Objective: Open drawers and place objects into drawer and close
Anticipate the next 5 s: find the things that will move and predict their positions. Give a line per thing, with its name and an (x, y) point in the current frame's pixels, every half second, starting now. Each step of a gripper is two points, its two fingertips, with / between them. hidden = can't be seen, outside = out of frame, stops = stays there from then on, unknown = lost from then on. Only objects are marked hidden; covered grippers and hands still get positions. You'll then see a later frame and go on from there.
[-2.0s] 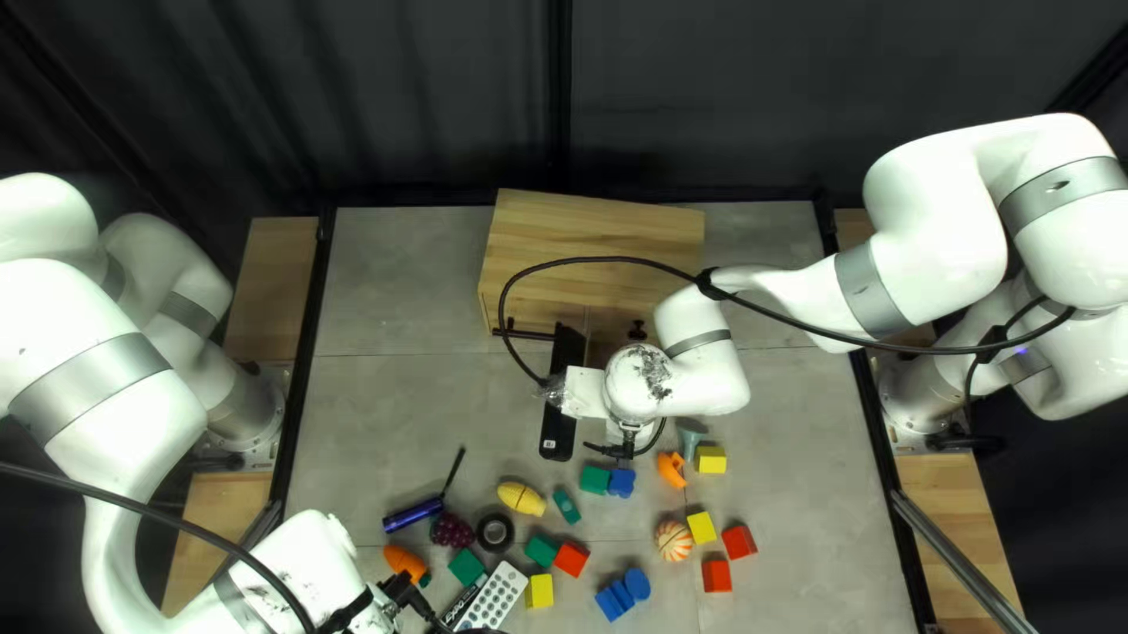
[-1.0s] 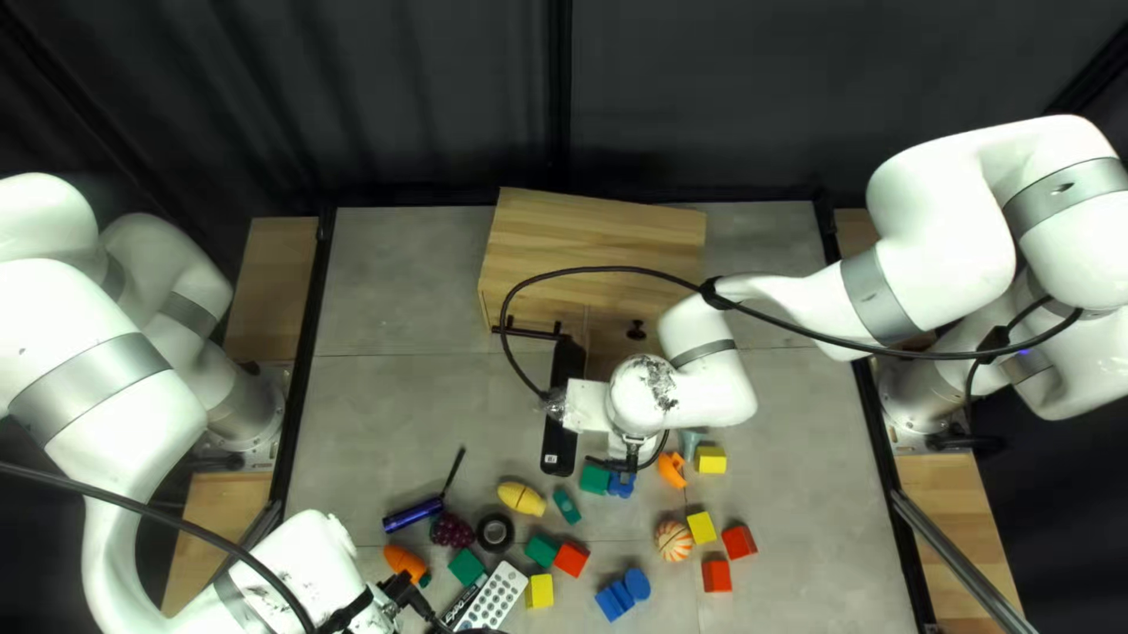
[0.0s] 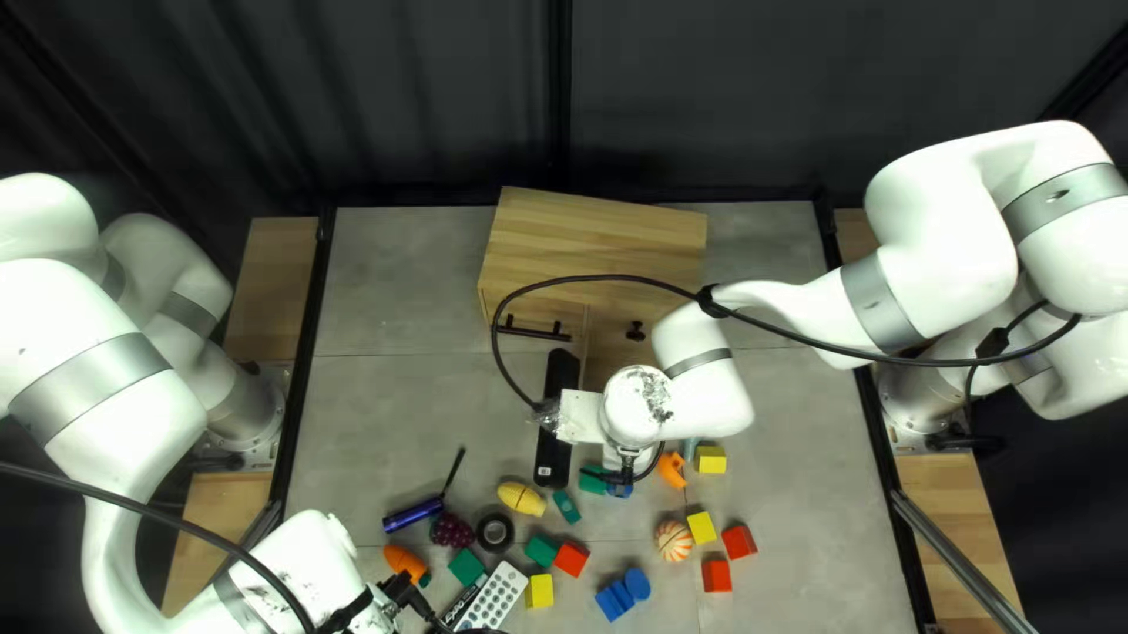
right gripper: (622, 414)/(620, 435) (668, 448)/(673, 477) (714, 482)/(726, 520) (760, 516)/(779, 562) (805, 586)/(832, 626) (816, 591)/(842, 630) outside outside outside outside outside

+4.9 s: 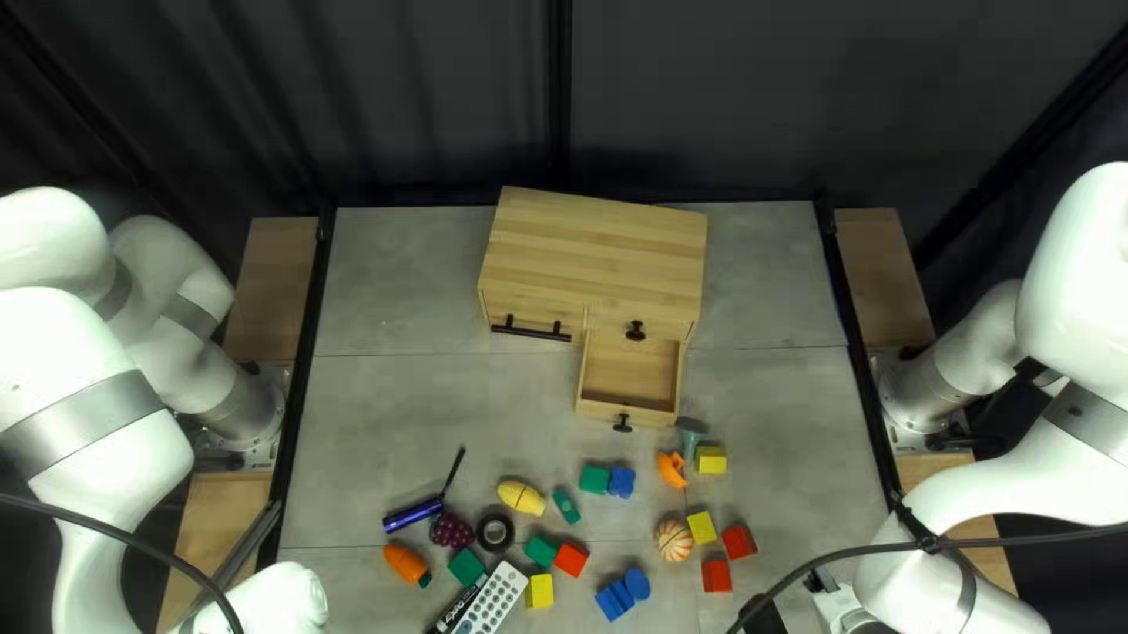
left gripper: outside outside outside outside outside outside (455, 595)/(504, 630) (456, 594)/(504, 627) (467, 597)/(499, 622) (477, 596)/(511, 617) (487, 594)/(523, 613)

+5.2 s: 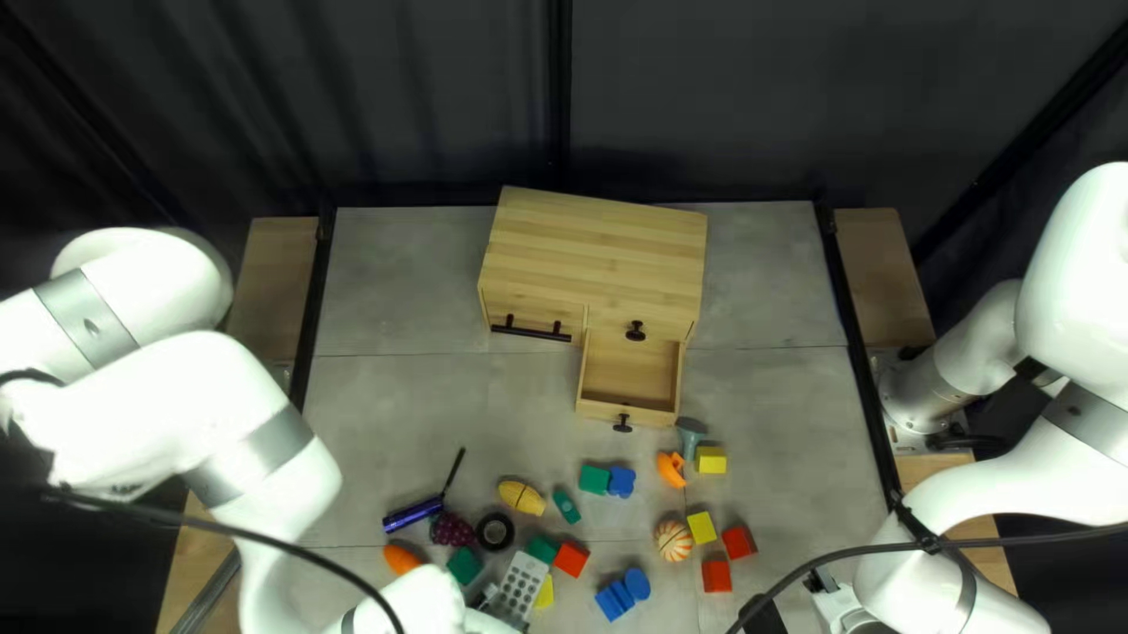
grey remote control: (516, 593) hidden hidden hidden hidden hidden hidden hidden (606, 406) (606, 398) (606, 390)
left gripper: (492, 593)/(529, 611) (526, 529)/(563, 543) (571, 456)/(608, 465) (579, 450)/(616, 459) (586, 445)/(623, 452) (592, 437)/(629, 444) (591, 424)/(628, 430) (590, 410)/(627, 415) (589, 397)/(626, 402) (589, 391)/(626, 395) (589, 384)/(626, 388)

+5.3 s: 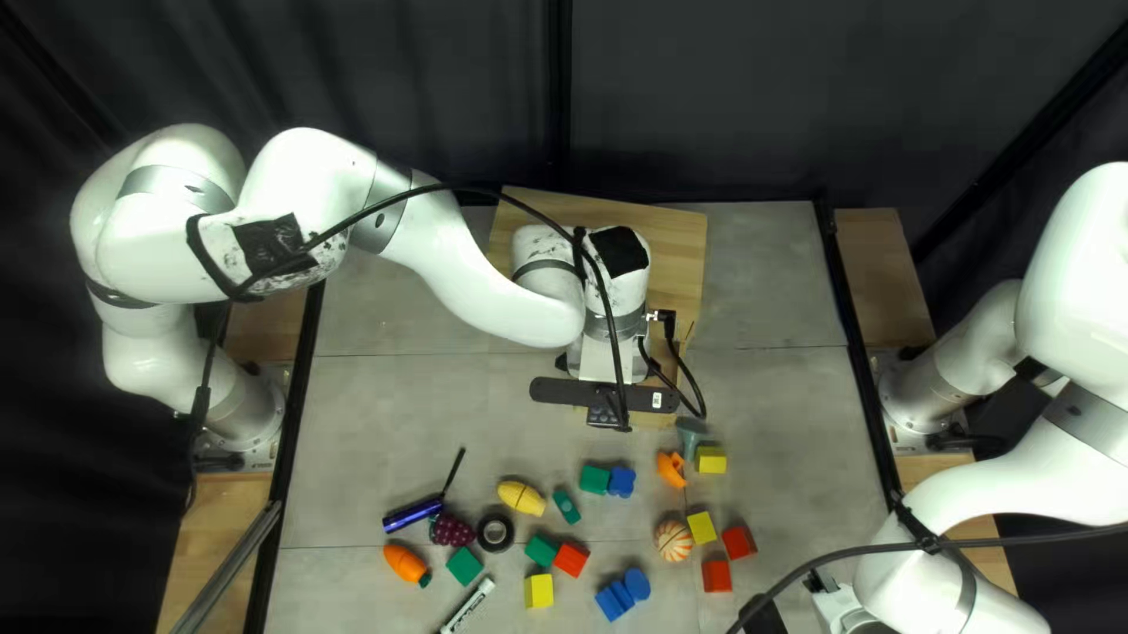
grey remote control: (606, 386) (610, 381) (613, 379) (617, 379) (621, 376) (622, 372) (622, 370) hidden hidden hidden (626, 368)
left gripper: (589, 380)/(626, 384) (592, 377)/(629, 381) (595, 375)/(632, 379) (600, 376)/(637, 380) (604, 376)/(639, 379) (604, 372)/(640, 376) (603, 371)/(642, 374) (598, 374)/(652, 378) (595, 376)/(657, 383) (587, 377)/(651, 384) (536, 413)/(599, 424)

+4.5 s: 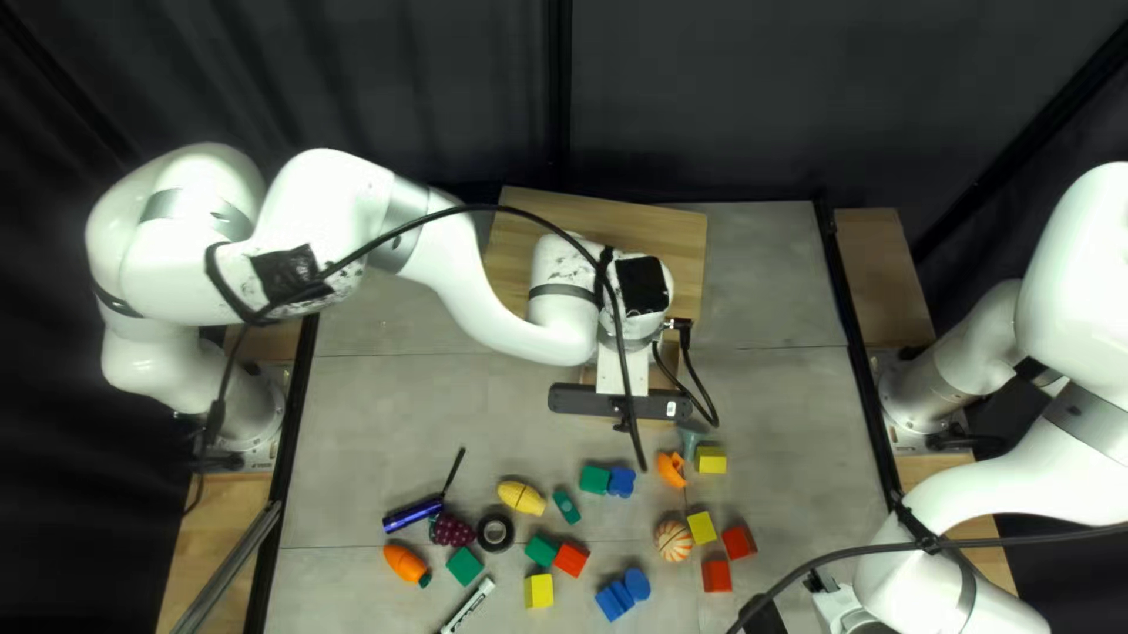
left gripper: (587, 377)/(650, 384) (534, 414)/(597, 425) (462, 512)/(522, 537) (421, 567)/(474, 605) (416, 571)/(468, 610) (407, 568)/(458, 607) (393, 552)/(442, 592) (382, 522)/(431, 563) (364, 509)/(409, 552) (348, 516)/(392, 560) (363, 513)/(407, 556)

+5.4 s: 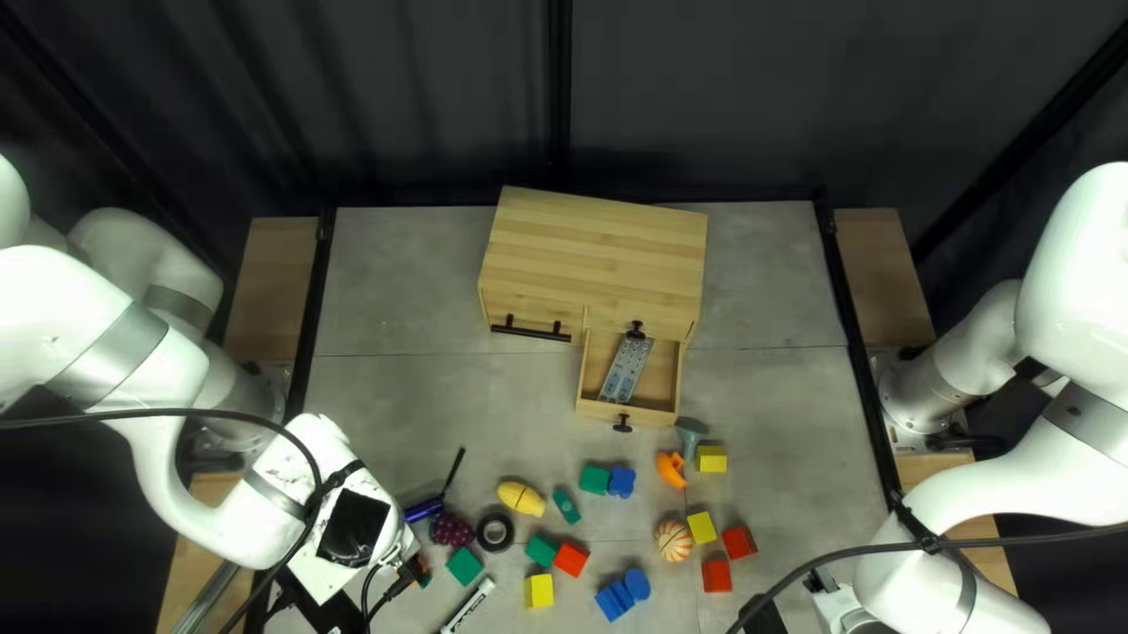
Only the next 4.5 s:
blue lighter with black neck: (425, 502) (425, 502) (425, 502) (425, 502) (425, 501) (424, 496) (430, 473) (497, 433) (538, 409) hidden
left gripper: (375, 511)/(420, 553) (377, 504)/(420, 548) (380, 499)/(420, 543) (384, 497)/(420, 538) (390, 504)/(412, 530) (395, 502)/(407, 517) (404, 481)/(418, 495) (471, 440)/(485, 454) (528, 409)/(543, 421) (571, 392)/(589, 401)

